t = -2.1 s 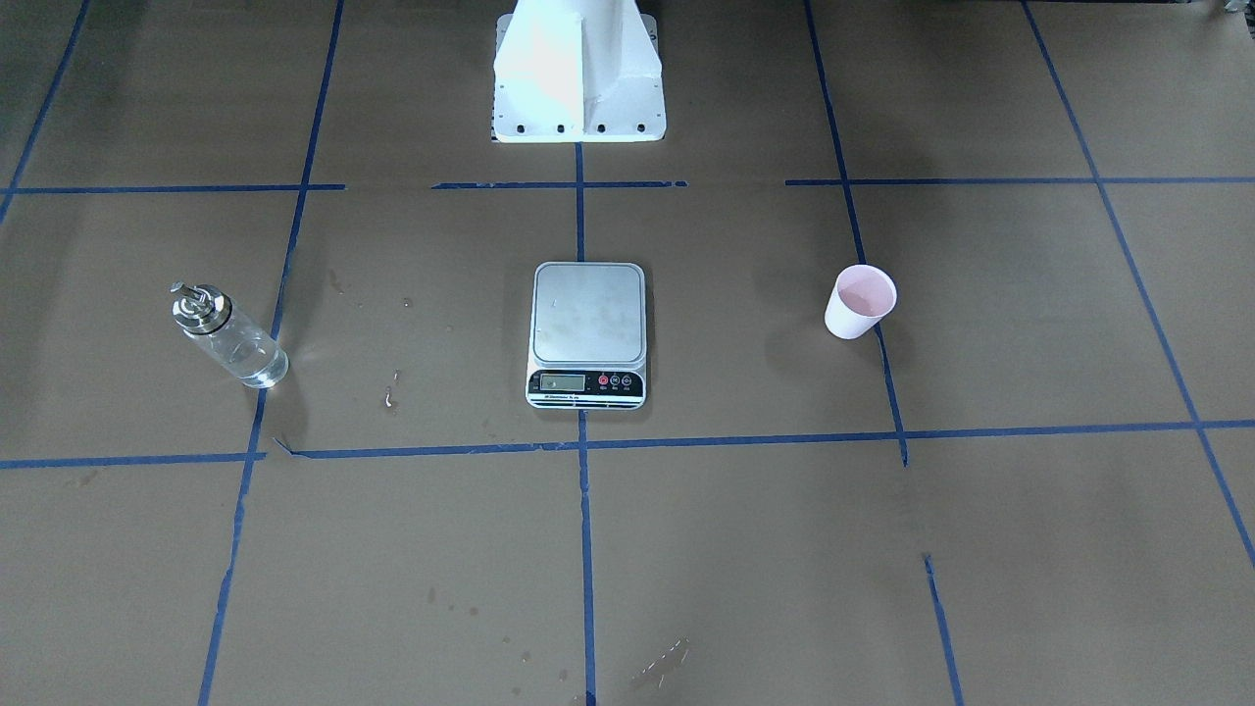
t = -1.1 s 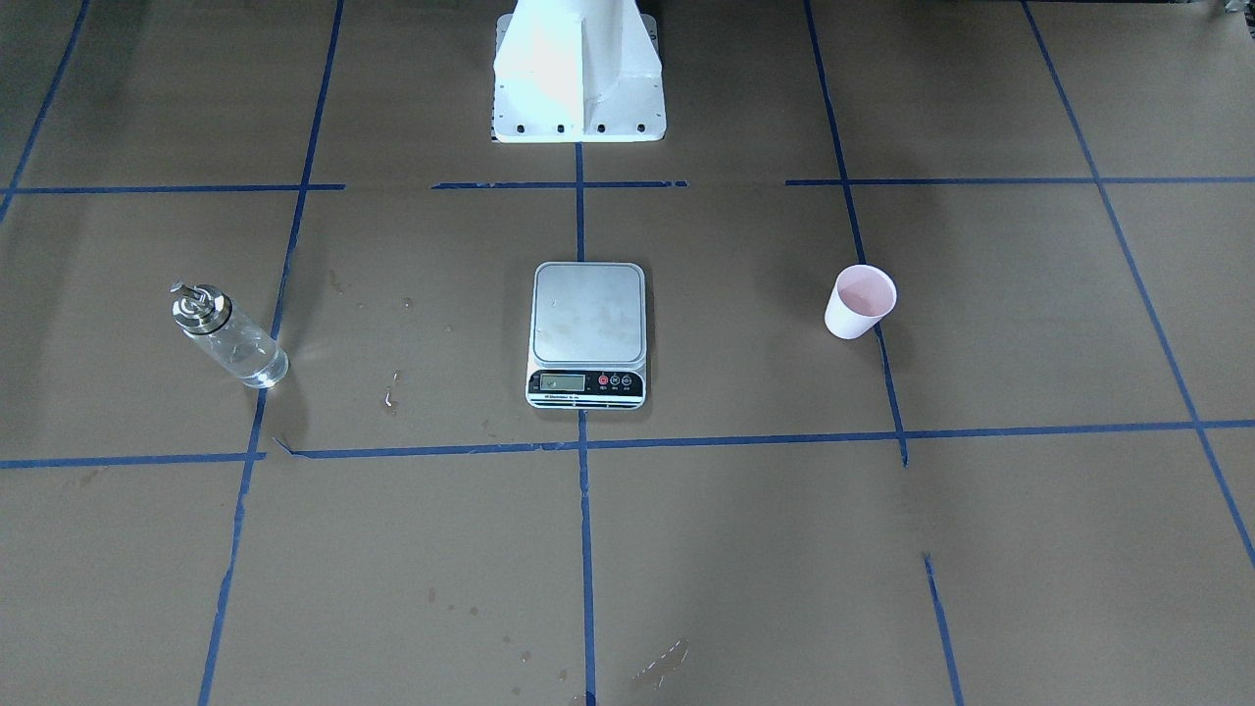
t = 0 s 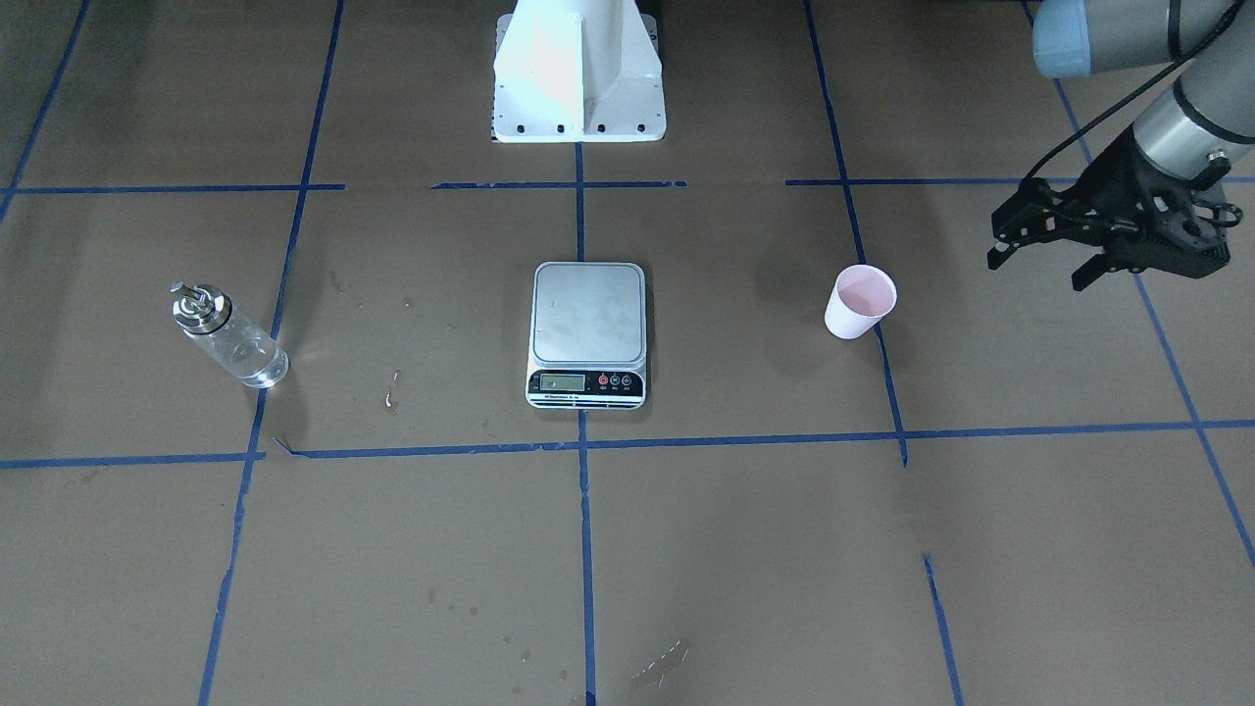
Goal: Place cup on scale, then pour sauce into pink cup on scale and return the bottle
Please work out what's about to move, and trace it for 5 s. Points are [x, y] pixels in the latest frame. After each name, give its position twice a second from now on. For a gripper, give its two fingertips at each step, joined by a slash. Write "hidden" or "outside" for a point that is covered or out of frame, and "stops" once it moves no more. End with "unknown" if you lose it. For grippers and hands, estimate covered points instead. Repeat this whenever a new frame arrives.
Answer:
pink cup: [859, 302] [859, 302] [859, 302] [859, 302] [858, 300] [850, 287] [772, 280] [677, 284] [586, 288] stops
robot's left gripper: [1038, 281]/[965, 272] [959, 284]/[893, 286] [932, 292]/[867, 293] [926, 294]/[866, 296] [895, 299]/[882, 299] [882, 283]/[879, 283] [799, 255]/[797, 255] [657, 264]/[655, 264] [619, 275]/[617, 276] [615, 276]/[613, 277] [630, 274]/[611, 278]

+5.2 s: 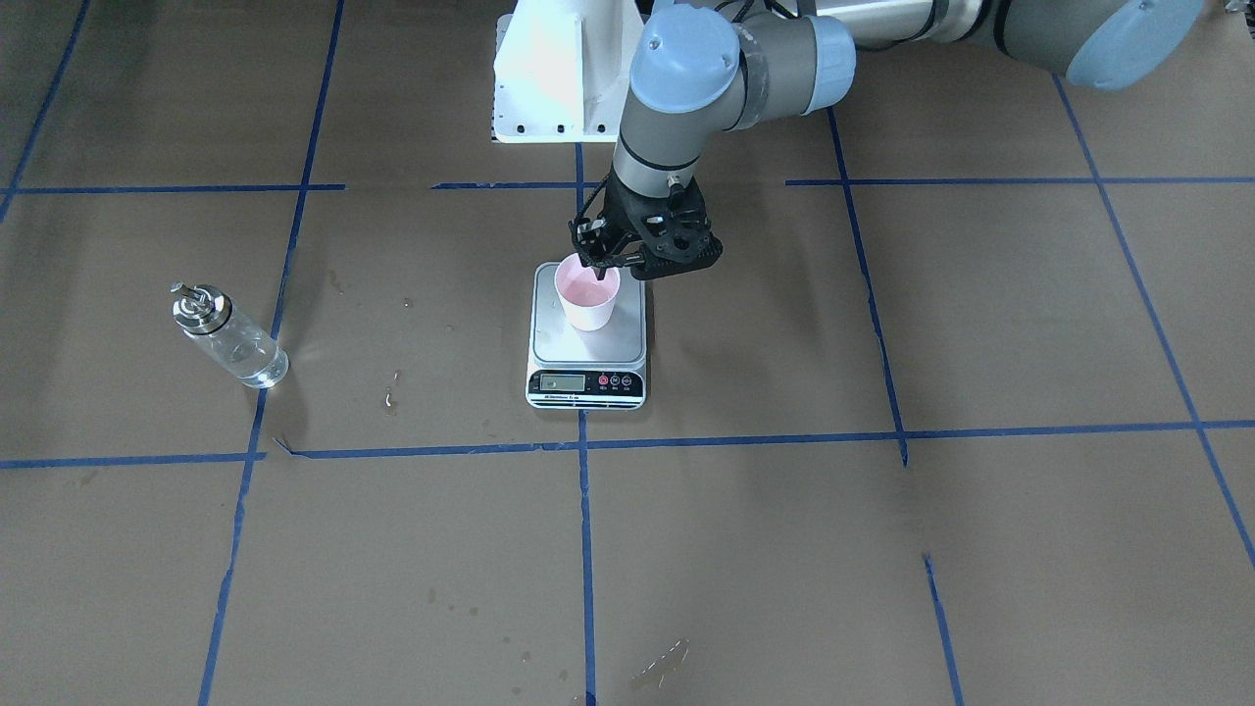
robot's left gripper: [646, 261]/[602, 269] [712, 230]/[633, 234] [839, 249]/[754, 248] [989, 267]/[894, 262] [1108, 281]/[1004, 268] [1213, 287]/[1105, 264] [1253, 292]/[1146, 266] outside/[1201, 287] outside/[1220, 300] outside/[1225, 305] outside/[1228, 306]
robot's right gripper: outside outside outside [158, 138]/[79, 141] [215, 185]/[138, 191] [229, 225]/[152, 235] [256, 256]/[177, 265] [258, 290]/[175, 296] [270, 312]/[187, 318] [267, 324]/[184, 329] [278, 334]/[196, 338]

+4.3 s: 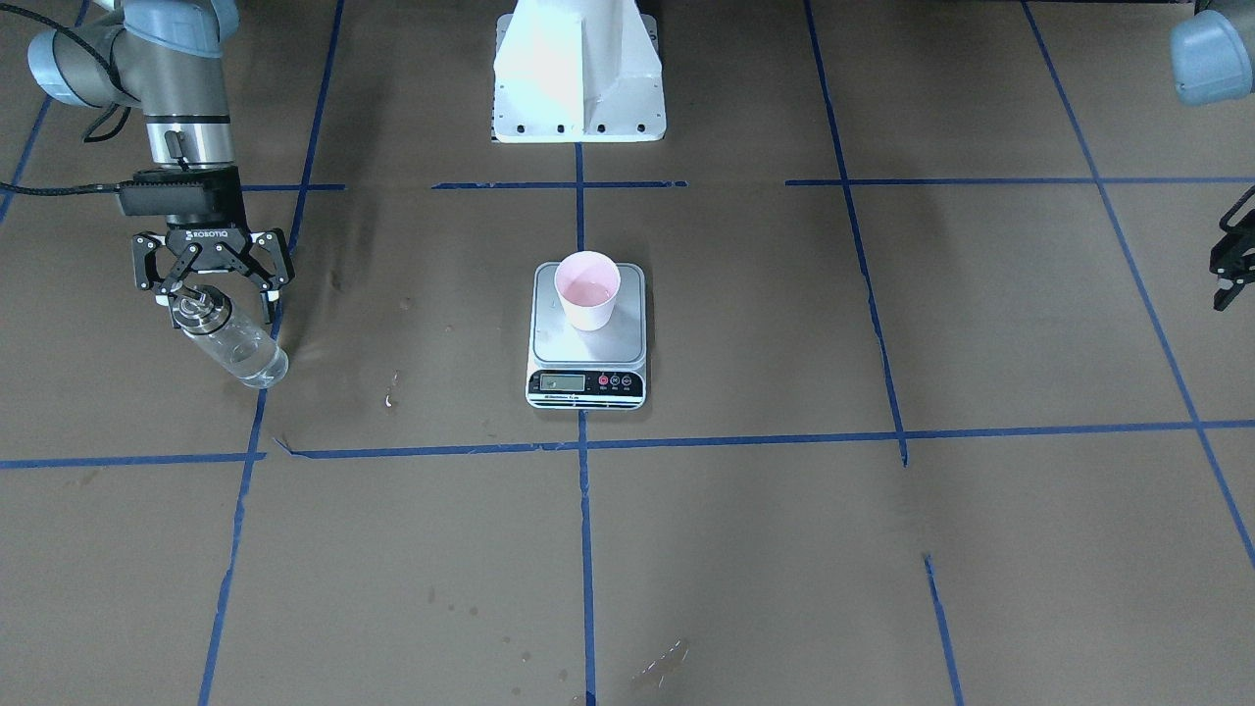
clear glass bottle with metal spout: [233, 339] [233, 339] [233, 339] [233, 339] [233, 339] [233, 339] [233, 338] [233, 338] [258, 336] [326, 331] [358, 330]
robot's left gripper: outside/[1225, 304] outside/[1226, 306] outside/[1231, 306] outside/[1237, 308] outside/[1240, 309] outside/[1240, 310] outside/[1240, 308] outside/[1242, 307] outside/[1246, 306] outside outside
robot's right gripper: [269, 319]/[186, 325] [271, 329]/[189, 333] [280, 337]/[199, 341] [282, 340]/[202, 344] [282, 342]/[202, 346] [279, 344]/[201, 348] [259, 357]/[200, 360] [259, 353]/[195, 360] [294, 345]/[225, 353] [369, 335]/[301, 346] [384, 334]/[321, 337]

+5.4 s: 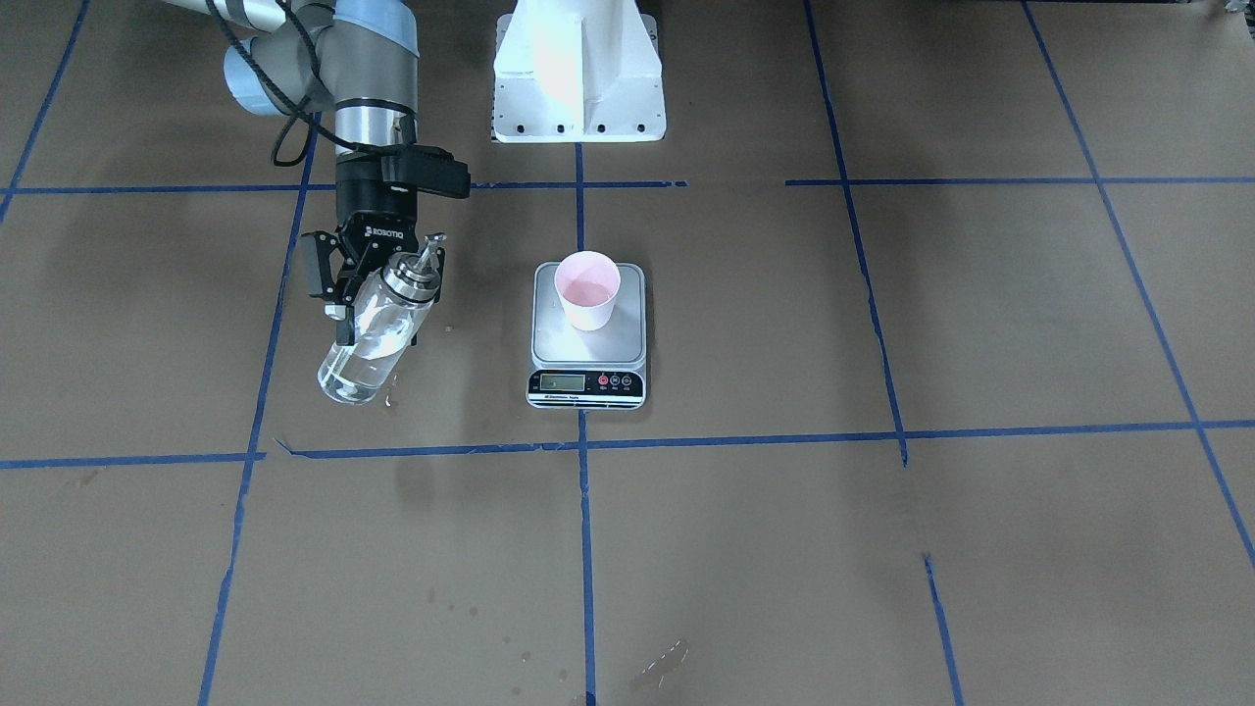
clear glass bottle with metal spout: [380, 329] [405, 329] [429, 329] [437, 329] [440, 328] [444, 326] [448, 323] [450, 319] [453, 317] [460, 322] [468, 327]
robot's right gripper: [406, 338]/[351, 337] [429, 341]/[390, 333] [438, 337]/[412, 323] [454, 341]/[436, 326] [448, 338]/[441, 320] [451, 336]/[453, 314] [452, 332]/[464, 309] [444, 327]/[466, 303] [447, 325]/[468, 300] [453, 338]/[457, 315] [471, 342]/[458, 322]

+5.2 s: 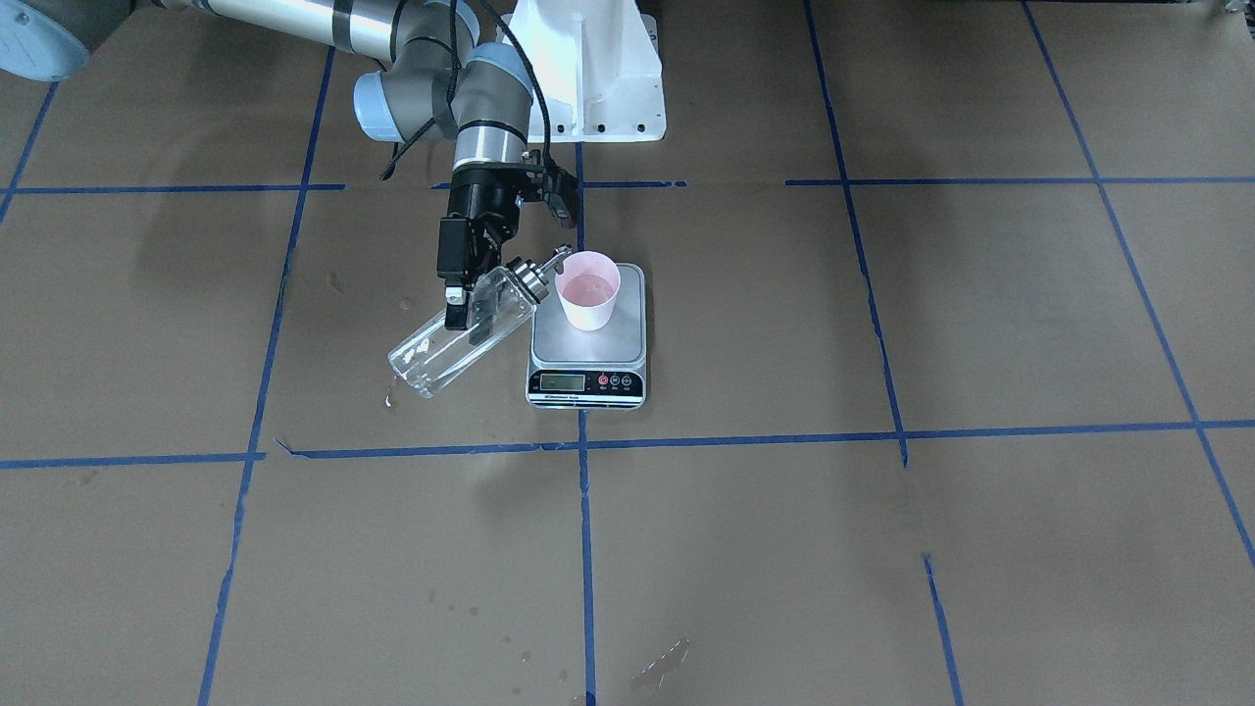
clear glass bottle with metal spout: [471, 329] [463, 304] [419, 306] [351, 326] [284, 345] [237, 350] [226, 341] [234, 330] [239, 326] stops
robot's right gripper: [483, 339]/[462, 321] [501, 318]/[460, 307] [452, 315]/[392, 312] [337, 356]/[267, 355] [299, 369]/[241, 365] [266, 369]/[213, 358] [251, 357]/[201, 343] [263, 343]/[215, 330] stops

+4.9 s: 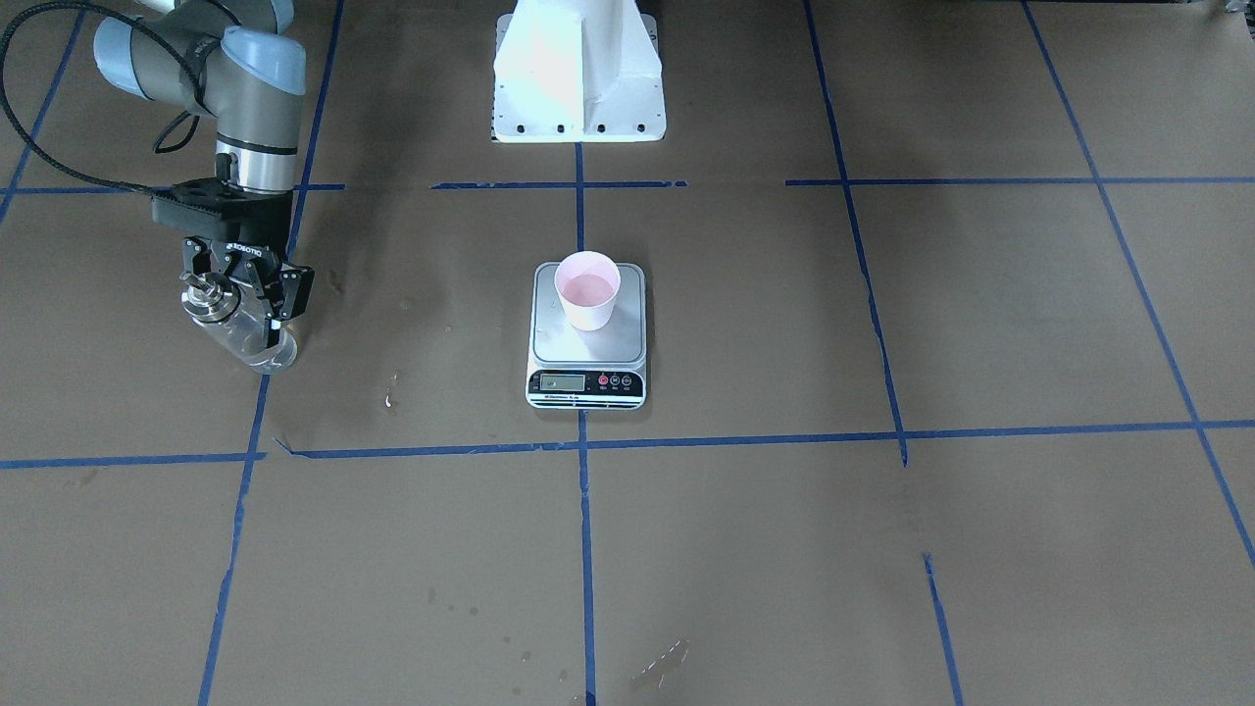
robot's right gripper: [268, 343]/[220, 329] [270, 342]/[222, 328] [271, 341]/[218, 325] [286, 331]/[218, 311] [293, 294]/[226, 271] [310, 218]/[240, 189] [295, 132]/[217, 109] [205, 129]/[112, 118] [5, 199]/outside outside outside

